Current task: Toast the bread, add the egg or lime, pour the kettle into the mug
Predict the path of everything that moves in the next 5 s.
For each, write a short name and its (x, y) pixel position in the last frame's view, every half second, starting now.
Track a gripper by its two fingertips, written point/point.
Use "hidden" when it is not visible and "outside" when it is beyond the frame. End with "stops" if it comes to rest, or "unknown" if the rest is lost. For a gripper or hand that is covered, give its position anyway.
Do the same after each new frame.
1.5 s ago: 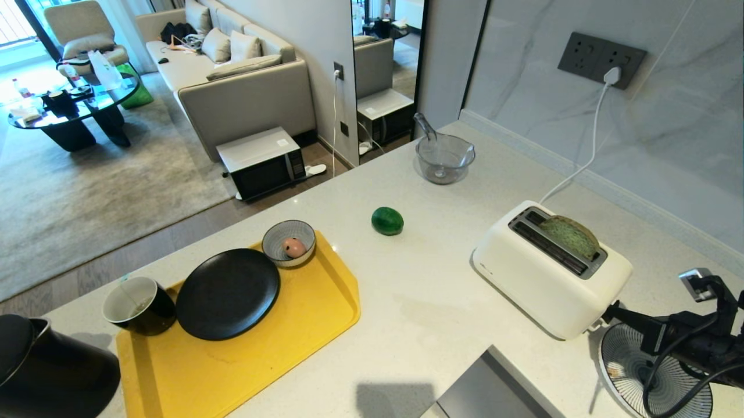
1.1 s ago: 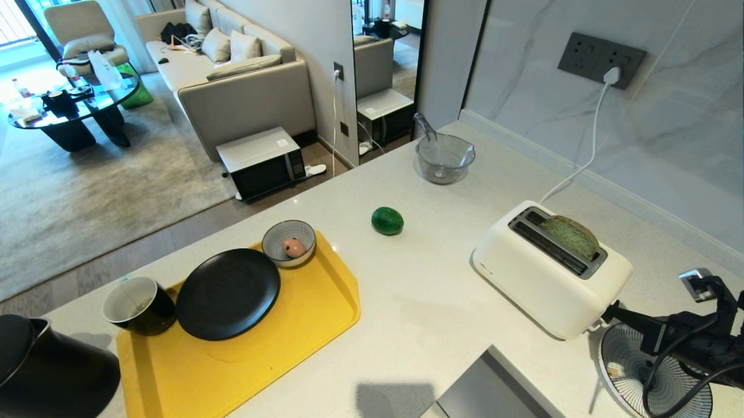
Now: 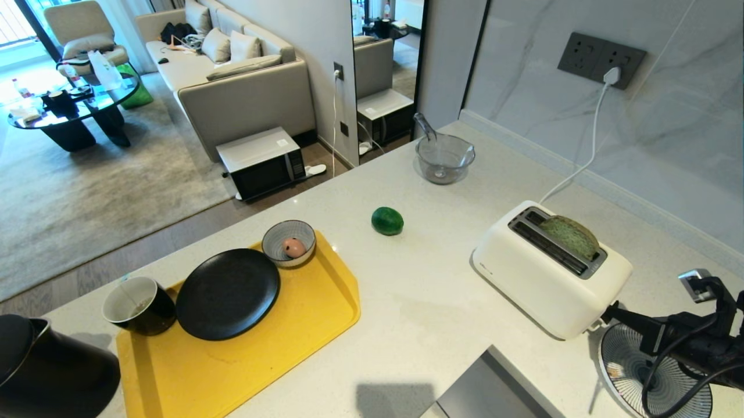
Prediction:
green bread slice: (558, 248) (558, 248) (558, 248) (558, 248) (558, 248) (558, 248) (558, 248) (558, 248) (559, 247) (569, 238) (573, 233)
black toaster lever: (609, 313) (609, 313) (609, 313) (609, 313) (609, 313) (609, 313) (609, 313) (609, 313) (610, 312) (621, 304) (627, 300)
robot's right gripper: (606, 311)/(606, 311) (605, 311)/(606, 311) (605, 312)/(606, 312) (606, 312)/(606, 312) (606, 312)/(606, 312) (606, 312)/(606, 312) (606, 312)/(607, 312) (606, 312)/(607, 312) (608, 311)/(608, 310) (618, 310)/(618, 310) (639, 305)/(640, 305)

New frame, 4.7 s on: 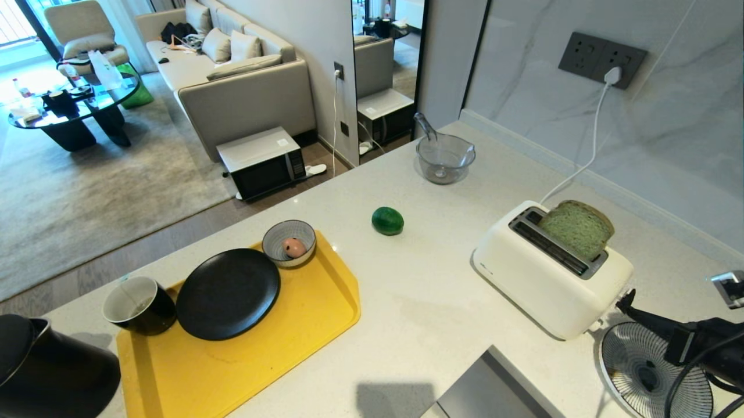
robot's right gripper: (629, 311)/(629, 311) (653, 285)/(654, 285) (699, 213)/(700, 213) (729, 172)/(730, 172) (727, 202)/(728, 202) (695, 213)/(730, 219) (661, 213)/(712, 212) (620, 223)/(666, 216) (599, 225)/(642, 215) (589, 229)/(631, 219) (579, 228)/(620, 218)

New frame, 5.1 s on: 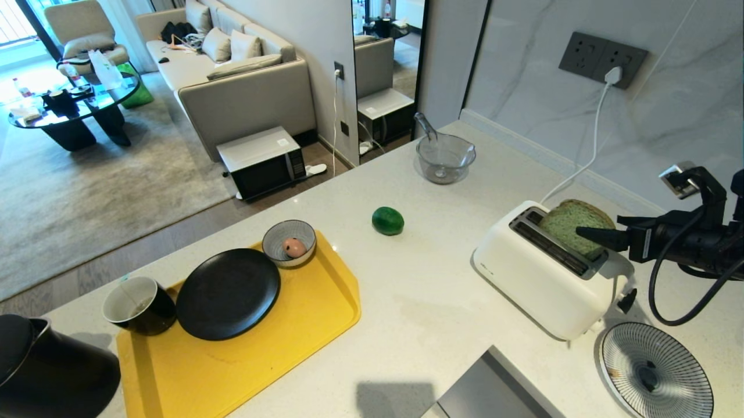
green bread slice: (573, 233) (573, 233) (573, 232) (590, 220) (634, 196) (689, 172) (689, 172) (689, 173) (691, 180) (662, 191) (582, 220)
black toaster lever: (627, 300) (627, 300) (627, 300) (627, 300) (627, 300) (629, 301) (661, 318) (691, 334) hidden hidden hidden
robot's right gripper: (579, 227)/(619, 217) (584, 224)/(609, 218) (594, 222)/(596, 222) (617, 209)/(618, 208) (668, 180)/(670, 180) (727, 157)/(729, 156) (733, 153)/(736, 152) (731, 159)/(734, 159) (731, 165)/(734, 165) (701, 178)/(703, 177) (614, 206)/(616, 205)

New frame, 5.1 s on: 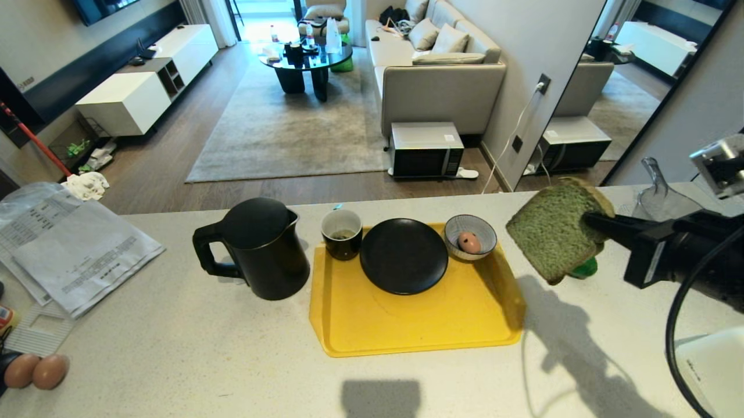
green bread slice: (559, 229) (487, 242) (444, 246) (416, 253) (403, 259) (395, 263) (393, 269) (398, 269) (402, 269) stops
robot's right gripper: (587, 213)/(589, 212) (500, 227)/(502, 227) (454, 227)/(456, 227) (417, 245)/(419, 245) (395, 248)/(397, 248) (385, 247)/(387, 247) (384, 253)/(385, 253) (395, 252)/(396, 252) (410, 254)/(411, 254) (421, 258)/(423, 258) (424, 261)/(426, 261)

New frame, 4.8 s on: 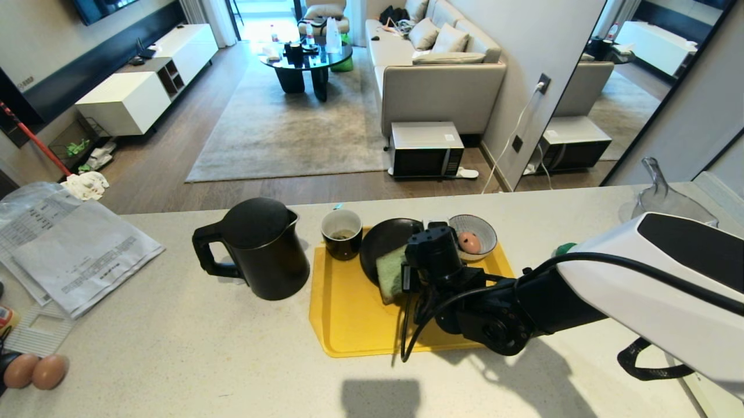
robot's right gripper: (423, 260)/(425, 260) (425, 258)/(427, 258) (427, 256)/(428, 256) (428, 257)/(429, 257) (424, 258)/(434, 257) (412, 257)/(446, 254) (410, 254)/(456, 250) (446, 236)/(486, 233) (540, 231)/(541, 231) (635, 249)/(637, 249) (739, 295)/(741, 295)

